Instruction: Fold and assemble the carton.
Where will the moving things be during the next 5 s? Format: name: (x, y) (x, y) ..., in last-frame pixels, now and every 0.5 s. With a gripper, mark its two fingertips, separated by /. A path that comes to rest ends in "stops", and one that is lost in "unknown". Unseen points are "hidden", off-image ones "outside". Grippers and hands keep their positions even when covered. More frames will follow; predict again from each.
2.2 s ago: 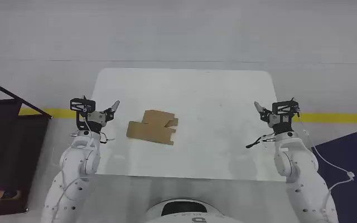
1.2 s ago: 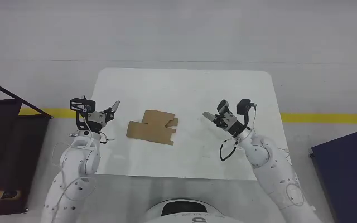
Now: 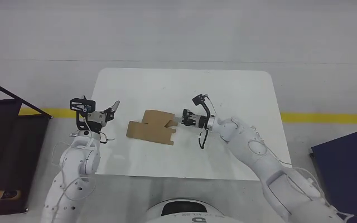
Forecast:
brown cardboard carton: (153, 127) (153, 127) (152, 127) (154, 119) (160, 101) (165, 89) (161, 89) (154, 94) (147, 98) (142, 102) (143, 105)
left gripper: (119, 101)/(84, 96) (119, 101)/(84, 96) (119, 101)/(84, 96) (119, 101)/(84, 96) (120, 102)/(86, 98) (131, 108)/(111, 109) (141, 112)/(131, 115) (145, 111)/(138, 114) (149, 111)/(145, 114) (149, 112)/(146, 115) (150, 116)/(146, 119)
right gripper: (174, 118)/(184, 112) (171, 121)/(179, 115) (171, 121)/(175, 117) (173, 114)/(175, 111) (181, 102)/(184, 100) (190, 97)/(193, 96) (189, 99)/(193, 98) (183, 104)/(187, 102) (177, 108)/(180, 106) (178, 111)/(181, 102) (174, 114)/(175, 104)

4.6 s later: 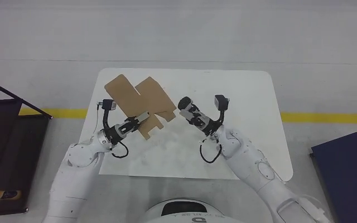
brown cardboard carton: (142, 103) (143, 106) (150, 111) (156, 111) (195, 88) (223, 72) (228, 69) (234, 66) (247, 68) (246, 69) (214, 71)
left gripper: (148, 113)/(145, 115) (151, 117)/(147, 119) (156, 124)/(152, 126) (159, 126)/(154, 128) (148, 123)/(140, 117) (140, 120)/(131, 109) stops
right gripper: (180, 112)/(182, 100) (172, 114)/(173, 105) (170, 117)/(173, 112) (170, 114)/(174, 113) (205, 94)/(208, 97) (229, 84)/(230, 87) (230, 84)/(231, 88) (232, 85)/(232, 89) (241, 89)/(241, 93) (240, 90)/(240, 93) (212, 89)/(214, 93)

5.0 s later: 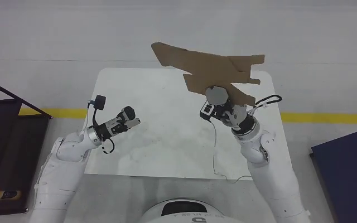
brown cardboard carton: (214, 71) (210, 80) (207, 89) (206, 96) (217, 91) (223, 75) (218, 80) (203, 89) (198, 93) (191, 94) (190, 96)
left gripper: (140, 120)/(131, 109) (140, 120)/(131, 109) (140, 120)/(131, 109) (140, 120)/(131, 109) (140, 120)/(131, 109) (140, 120)/(131, 109) (140, 120)/(131, 109) (140, 120)/(131, 109) (141, 120)/(132, 109) (144, 113)/(141, 105) (153, 109)/(157, 111)
right gripper: (212, 89)/(214, 93) (213, 92)/(215, 96) (213, 96)/(216, 99) (217, 99)/(219, 103) (230, 100)/(232, 104) (231, 85)/(233, 90) (226, 88)/(229, 93) (212, 96)/(211, 101) (206, 99)/(204, 104) (201, 100)/(201, 105) (199, 102)/(200, 107)

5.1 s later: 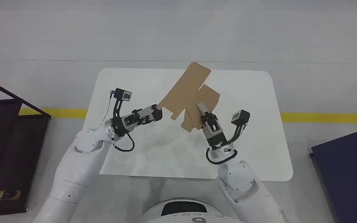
brown cardboard carton: (190, 96) (184, 100) (182, 97) (173, 85) (167, 88) (174, 102) (179, 115) (184, 105) (196, 91) stops
left gripper: (155, 108)/(161, 113) (165, 103)/(163, 104) (165, 102)/(162, 102) (157, 93)/(153, 92) (157, 87)/(157, 92) (166, 99)/(165, 104) (172, 114)/(172, 119) (162, 110)/(168, 121) (139, 105)/(155, 132) (148, 118)/(156, 132) (155, 127)/(157, 132)
right gripper: (199, 103)/(200, 108) (189, 105)/(191, 110) (191, 106)/(191, 113) (205, 100)/(195, 116) (195, 97)/(185, 122) (190, 94)/(180, 125) (191, 105)/(185, 123) (198, 108)/(196, 114) (210, 96)/(210, 101) (211, 99)/(211, 103) (210, 100)/(211, 105)

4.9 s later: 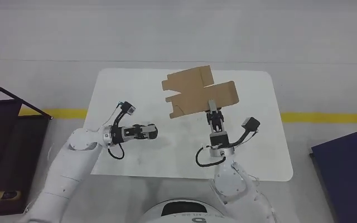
brown cardboard carton: (198, 93) (192, 93) (185, 93) (181, 93) (181, 93) (180, 93) (180, 93) (180, 93) (180, 92) (175, 90) (172, 93)
left gripper: (155, 128)/(156, 133) (156, 124)/(159, 129) (158, 120)/(163, 125) (160, 117)/(164, 123) (162, 116)/(164, 122) (162, 115)/(163, 120) (161, 111)/(162, 116) (160, 110)/(161, 114) (161, 111)/(163, 115) (156, 105)/(158, 110) (153, 108)/(157, 111)
right gripper: (211, 100)/(212, 105) (205, 100)/(206, 105) (199, 100)/(200, 104) (194, 100)/(196, 104) (194, 101)/(195, 105) (193, 101)/(194, 105) (192, 101)/(194, 105) (192, 101)/(194, 106) (192, 100)/(194, 105) (186, 101)/(187, 105) (182, 103)/(185, 107)

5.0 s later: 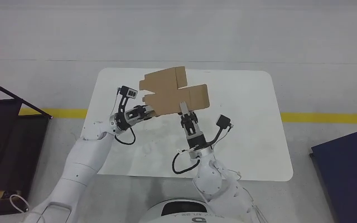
brown cardboard carton: (172, 93) (172, 94) (172, 96) (167, 96) (165, 98) (163, 100) (163, 101) (168, 109) (172, 116) (173, 119) (173, 119)
left gripper: (153, 108)/(157, 111) (155, 110)/(157, 113) (155, 112)/(156, 115) (150, 113)/(152, 116) (147, 114)/(149, 117) (145, 114)/(147, 118) (145, 114)/(148, 117) (150, 119)/(152, 122) (155, 124)/(156, 127) stops
right gripper: (182, 103)/(185, 107) (184, 100)/(187, 106) (189, 98)/(193, 105) (195, 98)/(200, 101) (193, 99)/(198, 100) (195, 99)/(200, 101) (212, 96)/(217, 103) (200, 98)/(208, 103) (187, 100)/(198, 103) (185, 100)/(194, 103) (188, 99)/(190, 105)

